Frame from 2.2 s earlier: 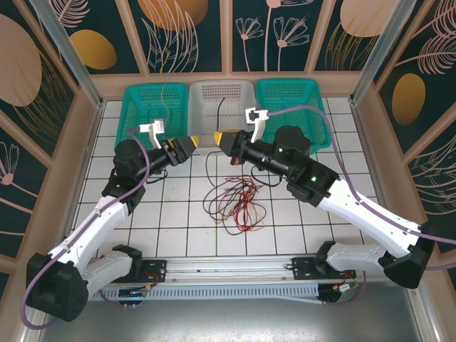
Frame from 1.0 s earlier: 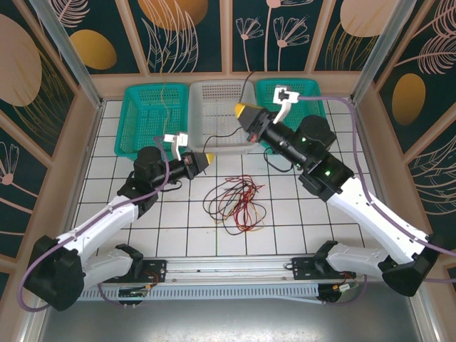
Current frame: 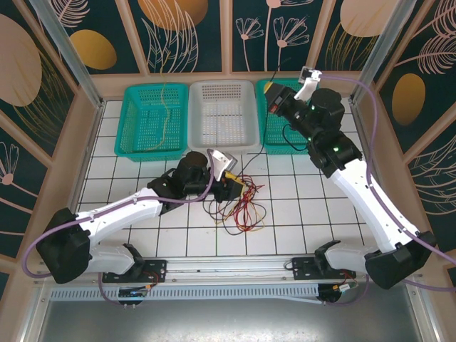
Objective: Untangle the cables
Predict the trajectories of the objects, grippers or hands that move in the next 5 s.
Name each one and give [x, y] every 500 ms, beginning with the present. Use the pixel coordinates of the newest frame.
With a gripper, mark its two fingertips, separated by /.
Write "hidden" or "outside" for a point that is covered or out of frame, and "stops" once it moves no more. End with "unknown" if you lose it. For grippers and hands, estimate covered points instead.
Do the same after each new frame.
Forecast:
black cable: [264, 125] [299, 76] [293, 123] [291, 127] [289, 130] [287, 133] stops
red cable: [240, 195] [240, 195] [240, 195] [240, 195] [240, 195] [240, 195] [240, 195] [240, 194] [236, 187] [231, 180] [230, 176]
black cable: [217, 199] [217, 199] [217, 199] [217, 199] [217, 199] [217, 199] [217, 199] [217, 198] [214, 195] [212, 191] [212, 191]
black cable: [242, 216] [242, 216] [242, 216] [242, 216] [242, 216] [242, 216] [242, 216] [241, 216] [235, 217] [229, 219] [229, 219]
robot's left gripper: [239, 181]/[245, 186] [207, 154]/[225, 159] [198, 167]/[217, 169] [198, 171]/[215, 170] [210, 179]/[221, 178] [210, 171]/[220, 171] [209, 171]/[220, 171] [207, 168]/[220, 168] [214, 149]/[228, 154] [228, 145]/[234, 149] [229, 139]/[229, 139]
robot's right gripper: [267, 86]/[268, 86] [298, 55]/[298, 55] [292, 78]/[303, 85] [259, 109]/[283, 113] [248, 180]/[262, 182] [246, 185]/[255, 186] [247, 180]/[254, 181] [251, 177]/[251, 177] [242, 156]/[242, 156] [238, 151]/[238, 151] [245, 152]/[263, 148]

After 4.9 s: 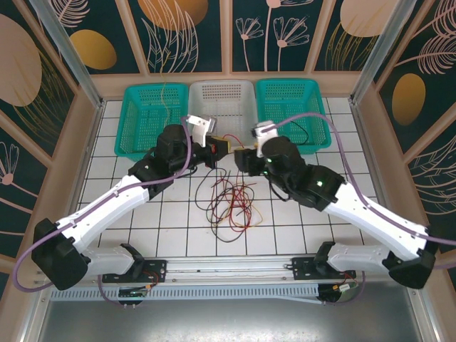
red cable: [230, 177] [231, 169] [228, 154] [213, 145] [195, 136] [205, 123] [201, 128] [205, 124] [207, 125] [203, 127] [195, 129]
robot's left gripper: [229, 142]/[230, 142] [231, 129]/[231, 129] [228, 114]/[228, 114] [214, 85]/[215, 85] [189, 67]/[189, 67] [189, 72]/[189, 72] [192, 72]/[193, 72] [190, 70]/[190, 70] [189, 68]/[189, 68] [156, 51]/[156, 51] [130, 42]/[131, 42]
robot's right gripper: [238, 150]/[254, 145] [234, 165]/[251, 163] [242, 170]/[247, 170] [245, 181]/[256, 183] [246, 174]/[260, 177] [234, 163]/[249, 166] [220, 161]/[236, 168] [215, 160]/[227, 166] [217, 162]/[224, 165] [219, 176]/[219, 176] [224, 183]/[224, 183]

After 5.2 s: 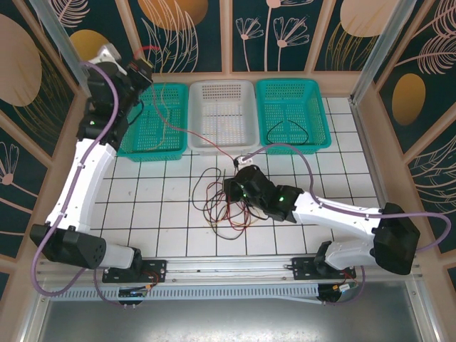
red cable: [192, 130] [208, 111] [224, 92] [227, 101] [225, 117] [225, 117] [226, 118] [230, 120] [233, 121] stops
robot's left gripper: [143, 63]/[143, 63] [150, 101]/[161, 89] [156, 147]/[170, 134] [157, 154]/[170, 143] [158, 157]/[172, 146] [162, 157]/[173, 148] [162, 158]/[173, 148] [163, 159]/[174, 148] [164, 158]/[174, 149] [178, 166]/[187, 159] [183, 182]/[192, 177]
robot's right gripper: [226, 182]/[227, 182] [241, 117]/[242, 118] [252, 95]/[253, 96] [251, 88]/[251, 88] [240, 110]/[251, 115] [246, 107]/[246, 108] [240, 103]/[246, 105] [256, 116]/[274, 120] [254, 123]/[267, 125] [239, 197]/[252, 195] [245, 196]/[246, 196]

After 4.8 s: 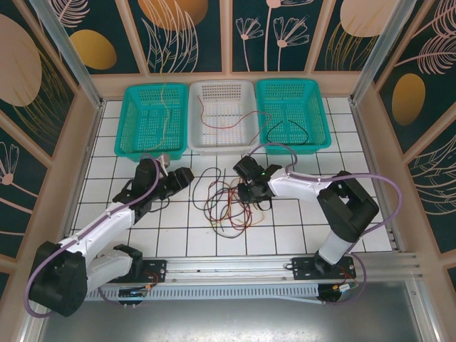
black cable: [227, 203] [226, 199] [226, 195] [227, 194] [227, 194] [229, 193] [232, 193] [235, 195] [236, 195] [237, 194] [241, 186]
yellow cable: [235, 207] [234, 200] [234, 192] [234, 189] [234, 189] [233, 189] [236, 191] [241, 193] stops
red cable: [232, 203] [232, 198] [232, 192] [234, 190] [234, 190] [235, 189] [237, 189] [239, 190] stops
robot's left gripper: [183, 180]/[192, 174] [184, 185]/[195, 179] [203, 179]/[214, 177] [212, 176]/[223, 177] [216, 169]/[224, 172] [223, 169]/[223, 169] [214, 158]/[215, 158] [205, 171]/[208, 171] [200, 173]/[203, 172] [198, 174]/[203, 174] [193, 189]/[200, 188]
robot's right gripper: [245, 198]/[249, 198] [240, 188]/[240, 188] [238, 183]/[238, 183] [236, 183]/[237, 183] [237, 182]/[237, 182] [233, 181]/[244, 179] [247, 172]/[260, 171] [244, 186]/[252, 189] [237, 181]/[245, 184] [234, 184]/[238, 186] [236, 167]/[236, 167]

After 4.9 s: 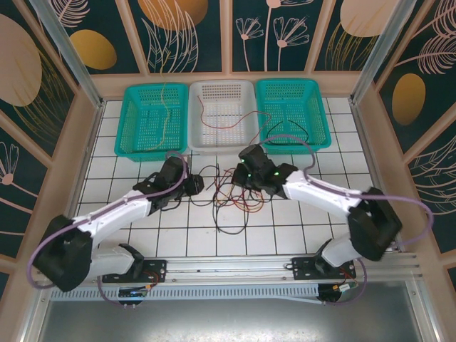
black cable: [239, 192] [245, 171] [252, 154] [267, 147] [277, 146] [300, 130] [294, 132] stops
robot's left gripper: [194, 183]/[201, 182] [203, 184]/[211, 183] [208, 188]/[219, 187] [215, 196]/[223, 196] [221, 184]/[229, 184] [225, 189]/[225, 189] [224, 167]/[224, 167] [203, 173]/[204, 173] [193, 175]/[195, 175] [195, 174]/[197, 174] [198, 173]/[204, 171]
robot's right gripper: [236, 178]/[236, 178] [244, 153]/[244, 153] [252, 144]/[252, 144] [271, 137]/[271, 137] [276, 137]/[276, 137] [316, 102]/[316, 102] [297, 113]/[308, 121] [226, 166]/[234, 166] [219, 181]/[228, 182] [220, 182]/[228, 182] [222, 175]/[222, 175]

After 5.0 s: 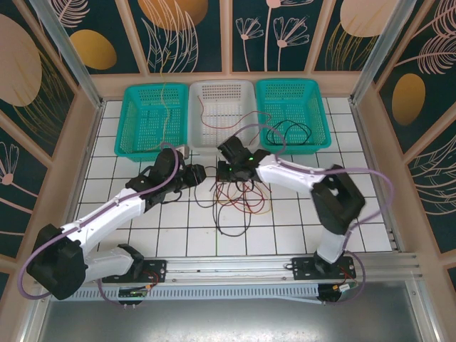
black cable: [207, 185] [212, 175] [240, 148] [282, 114] [304, 106] [303, 109] [296, 117] [289, 126] [283, 133] stops
robot's left gripper: [198, 173]/[204, 172] [210, 169]/[217, 168] [210, 169]/[217, 168] [211, 170]/[217, 169] [205, 169]/[212, 167] [202, 174]/[210, 172] [220, 184]/[229, 184] [226, 184]/[234, 184] [223, 176]/[230, 176] [223, 174]/[231, 174] [226, 181]/[234, 181]
robot's right gripper: [223, 175]/[223, 175] [221, 156]/[221, 156] [247, 121]/[247, 121] [299, 85]/[299, 85] [334, 66]/[334, 66] [321, 65]/[329, 72] [275, 133]/[285, 137] [247, 186]/[258, 187] [256, 189]/[256, 189] [254, 185]/[264, 185] [258, 184]/[258, 184]

